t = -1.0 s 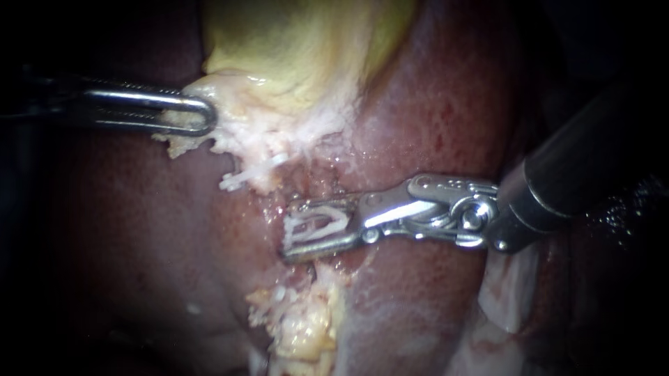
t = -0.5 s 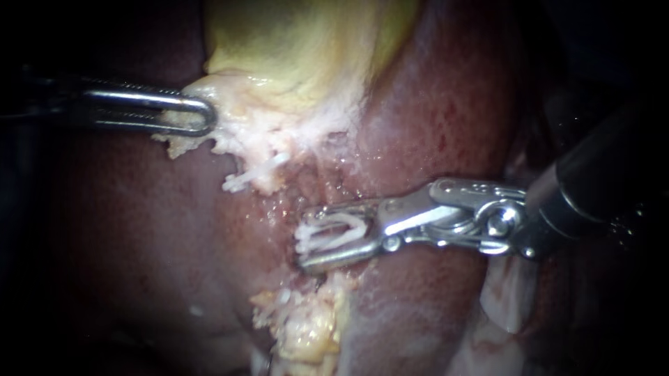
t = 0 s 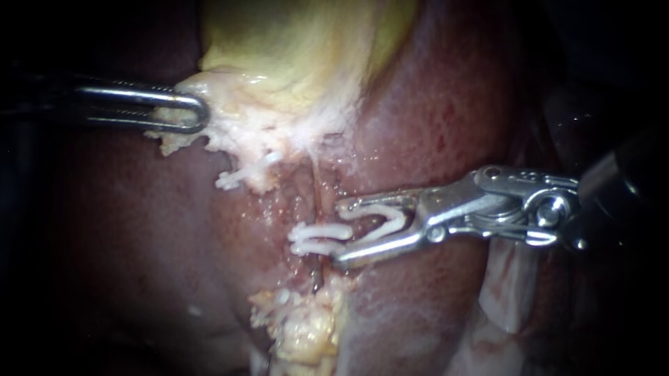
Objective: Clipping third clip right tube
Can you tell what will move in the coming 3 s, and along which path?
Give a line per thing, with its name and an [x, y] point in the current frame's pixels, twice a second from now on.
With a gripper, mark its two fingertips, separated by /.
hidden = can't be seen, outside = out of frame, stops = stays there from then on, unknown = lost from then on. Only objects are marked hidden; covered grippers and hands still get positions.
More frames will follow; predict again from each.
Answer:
white surgical clip: [320, 239] [319, 243] [319, 247] [320, 251] [322, 255] stops
white surgical clip: [374, 225] [350, 218] [326, 212] [319, 218] [322, 233] [324, 241] [324, 241]
right gripper: [338, 206]/[337, 261] [316, 200]/[312, 249] [295, 194]/[288, 238] [282, 190]/[277, 231] [274, 187]/[276, 227] [266, 189]/[271, 219] [259, 195]/[262, 208]

